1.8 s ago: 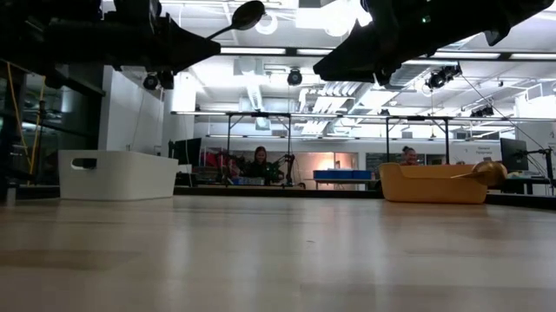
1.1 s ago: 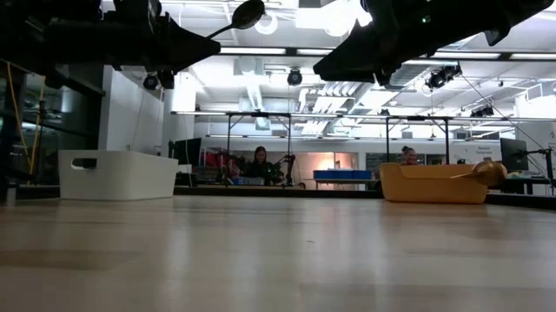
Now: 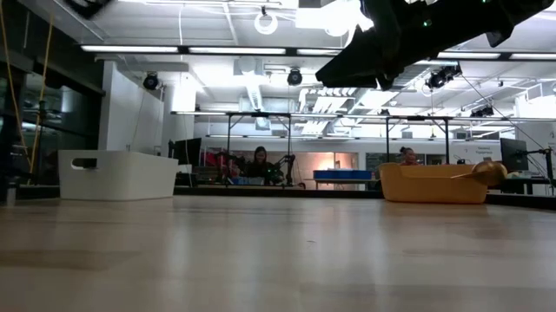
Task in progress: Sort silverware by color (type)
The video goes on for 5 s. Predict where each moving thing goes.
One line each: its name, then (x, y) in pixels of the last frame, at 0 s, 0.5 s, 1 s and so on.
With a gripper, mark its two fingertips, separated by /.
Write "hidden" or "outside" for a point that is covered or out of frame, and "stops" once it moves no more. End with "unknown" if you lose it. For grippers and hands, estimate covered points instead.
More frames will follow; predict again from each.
robot's right gripper: (317, 77)/(321, 83) (317, 77)/(321, 84) (317, 77)/(321, 83) (318, 80)/(322, 87) (321, 89)/(326, 95) stops

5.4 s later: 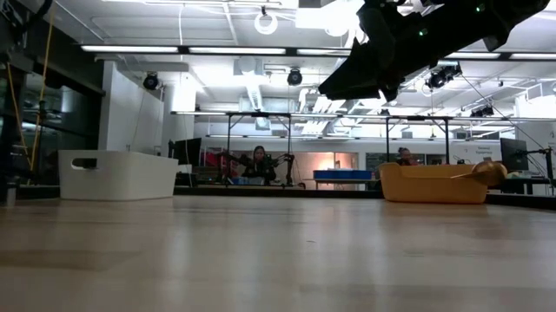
robot's left gripper: outside outside outside outside (186, 42)/(179, 32) (185, 37)/(178, 26) (189, 21)/(183, 9) stops
robot's right gripper: (320, 91)/(325, 97) (320, 92)/(325, 98) (319, 90)/(324, 96) (317, 91)/(323, 97) (310, 81)/(315, 87) (305, 59)/(309, 66) (308, 74)/(313, 81) stops

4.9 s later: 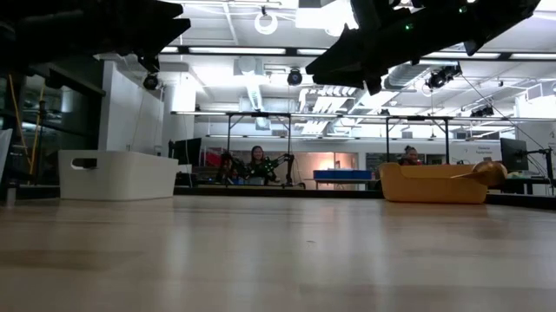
robot's left gripper: (190, 22)/(183, 10) (185, 21)/(180, 11) (152, 27)/(145, 21) (135, 54)/(135, 54) (135, 83)/(135, 83) stops
robot's right gripper: (306, 71)/(311, 79) (307, 72)/(311, 80) (310, 83)/(315, 91) (310, 83)/(314, 91) (310, 83)/(314, 91) (310, 83)/(315, 91) (310, 83)/(314, 91) (310, 83)/(314, 91) (309, 78)/(313, 87) (317, 74)/(319, 83) (386, 42)/(383, 55)

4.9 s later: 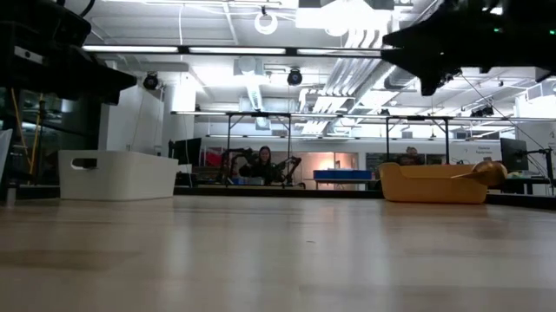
robot's right gripper: (379, 43)/(376, 56) (392, 67)/(390, 76) (421, 63)/(412, 74) (420, 75)/(416, 81) (431, 83)/(431, 83) stops

